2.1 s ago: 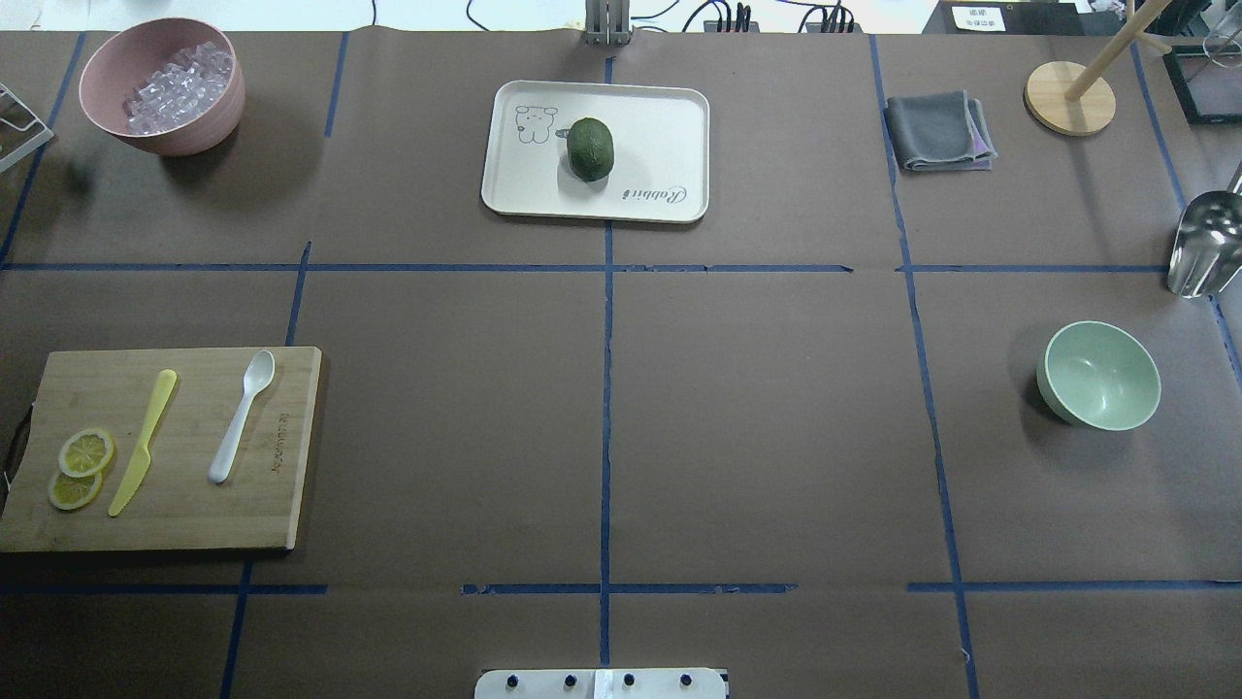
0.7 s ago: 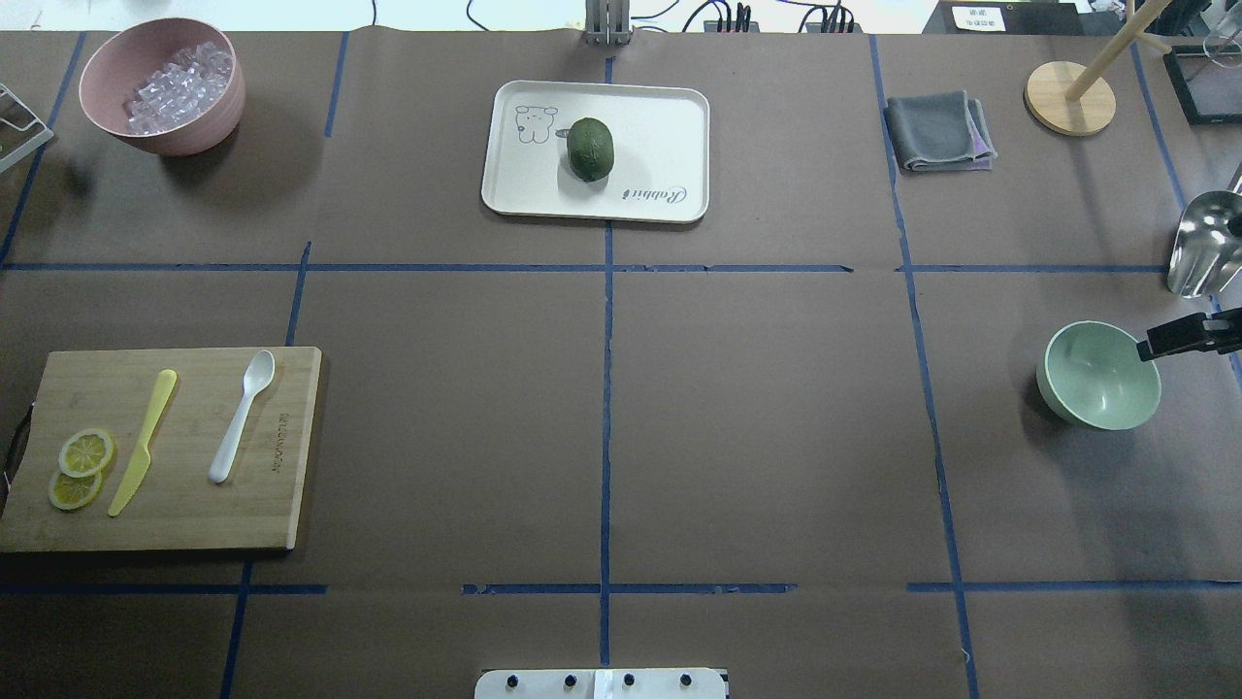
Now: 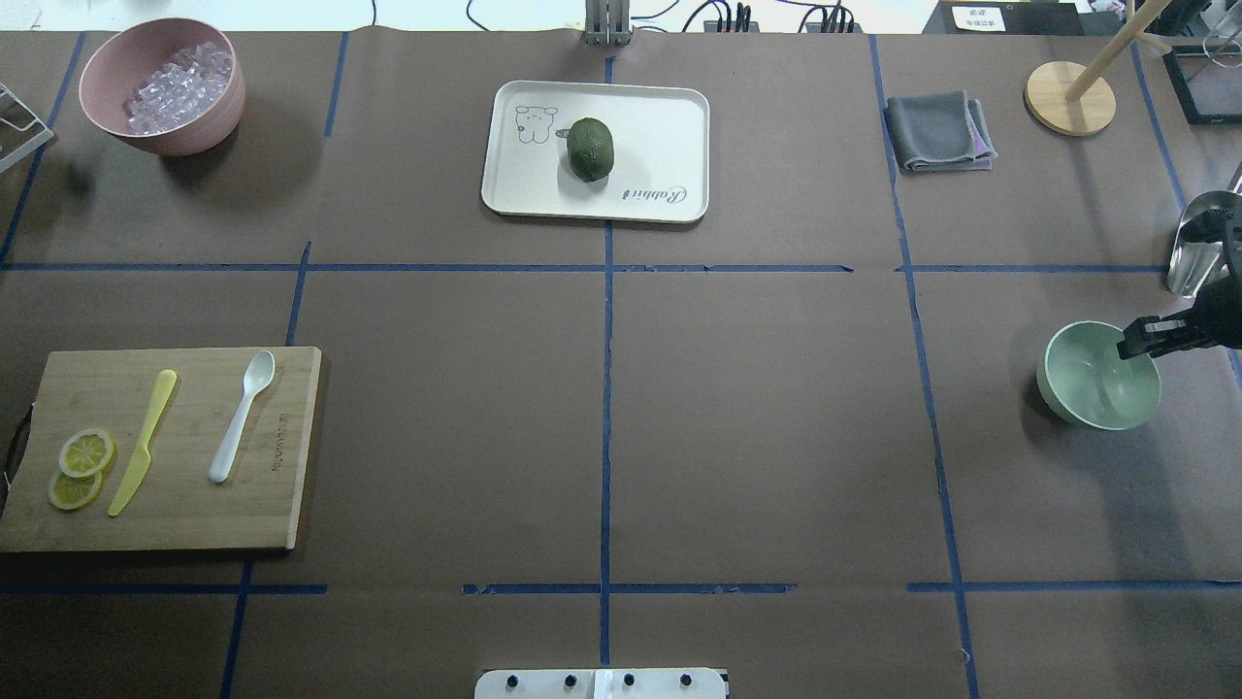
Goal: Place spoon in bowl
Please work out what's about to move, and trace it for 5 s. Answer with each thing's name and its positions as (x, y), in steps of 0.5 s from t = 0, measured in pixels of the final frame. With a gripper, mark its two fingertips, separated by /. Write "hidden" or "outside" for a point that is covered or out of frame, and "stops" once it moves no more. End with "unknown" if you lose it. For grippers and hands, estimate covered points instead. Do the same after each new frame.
light green bowl: (1098, 375) (1070, 355) (999, 313) (842, 290) (680, 333) (603, 367) (593, 370) stops
robot's right gripper: (1113, 351)/(1153, 348) (1118, 355)/(1121, 355) (1054, 315)/(1057, 315) (893, 278)/(897, 279) (728, 344)/(732, 345) (651, 378)/(654, 379) (645, 378)/(649, 378) (628, 338)/(672, 345) (753, 229)/(828, 234) (995, 207)/(1065, 189) outside

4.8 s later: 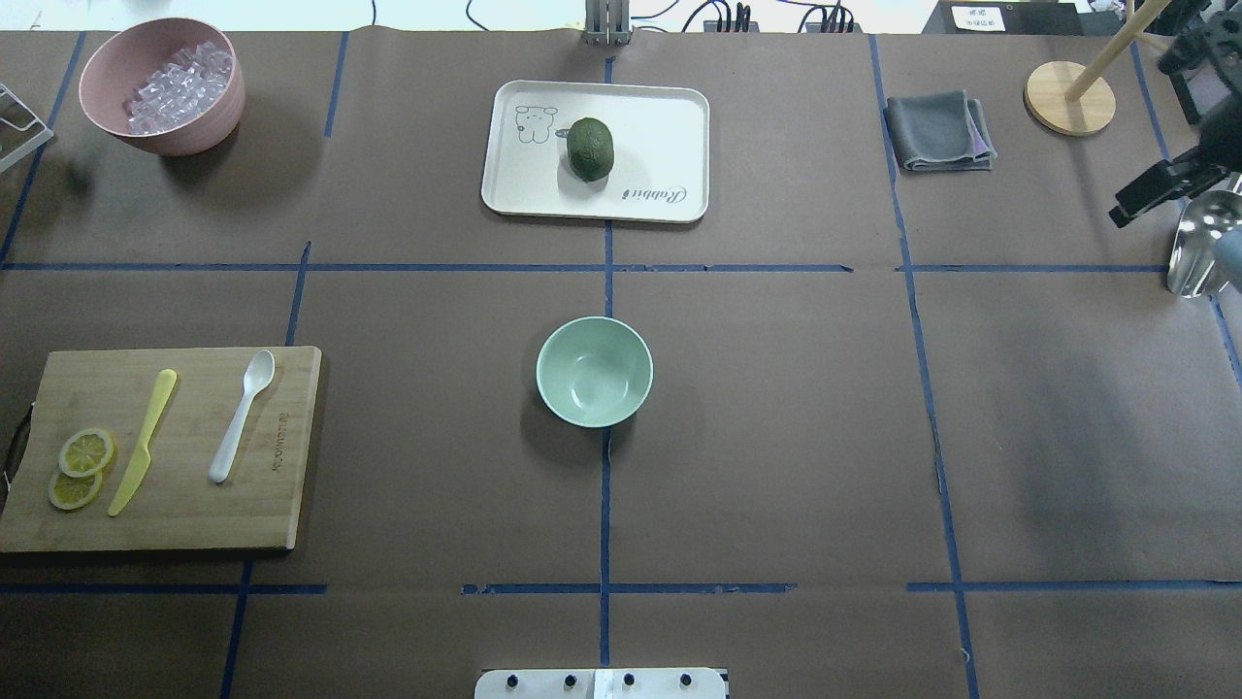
white plastic spoon: (243, 414) (243, 414) (243, 414) (243, 414) (243, 414) (243, 414) (243, 414) (243, 414) (246, 411) (250, 408) (264, 400)
robot's left gripper: outside outside outside outside/(68, 260) (113, 321)/(183, 338) (166, 374)/(231, 396) (181, 393)/(246, 417) (206, 414)/(260, 433) (230, 424)/(248, 430) (233, 425)/(246, 429) (252, 413)/(264, 417)
robot's right gripper: (1123, 222)/(1189, 195) outside outside outside stops

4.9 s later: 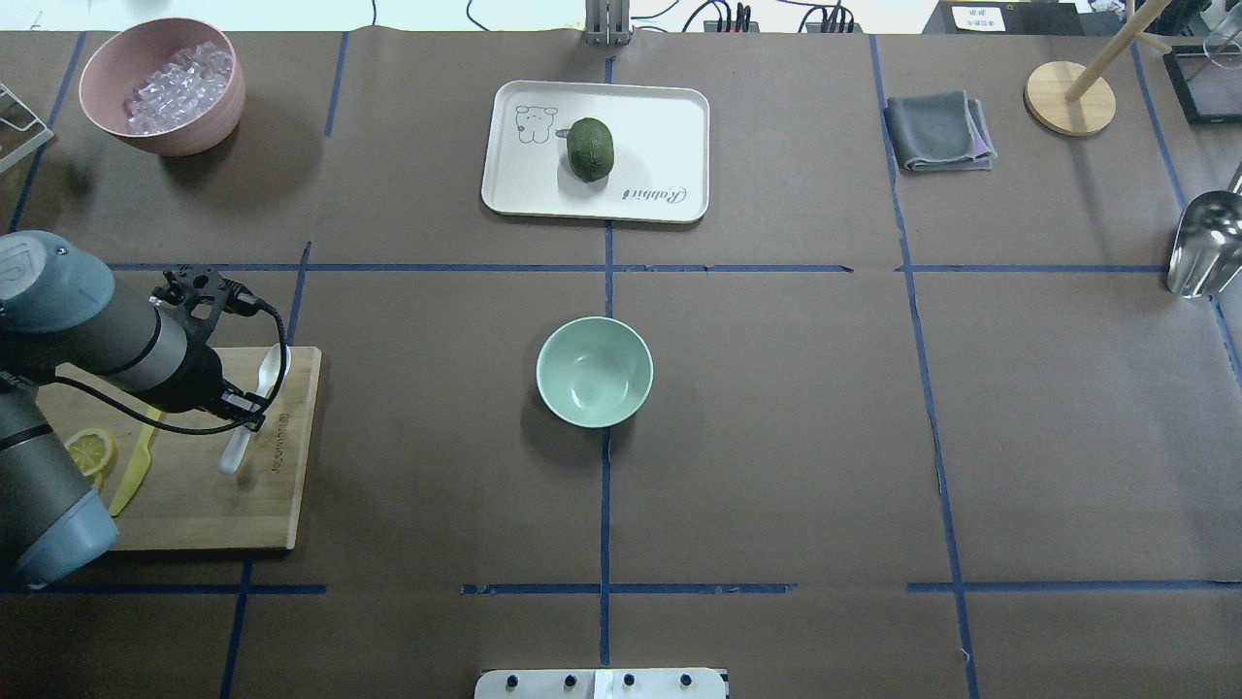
white plastic spoon: (254, 406) (316, 371) (437, 344) (564, 368) (592, 383) (593, 389) (593, 395) stops
robot's left gripper: (245, 417)/(258, 422) (306, 384)/(318, 389) (429, 359)/(443, 362) (559, 384)/(573, 387) (582, 397)/(596, 400) (586, 407)/(604, 411) (565, 399)/(625, 411) (487, 355)/(560, 368) (284, 261)/(352, 285) (5, 212)/(68, 242) outside

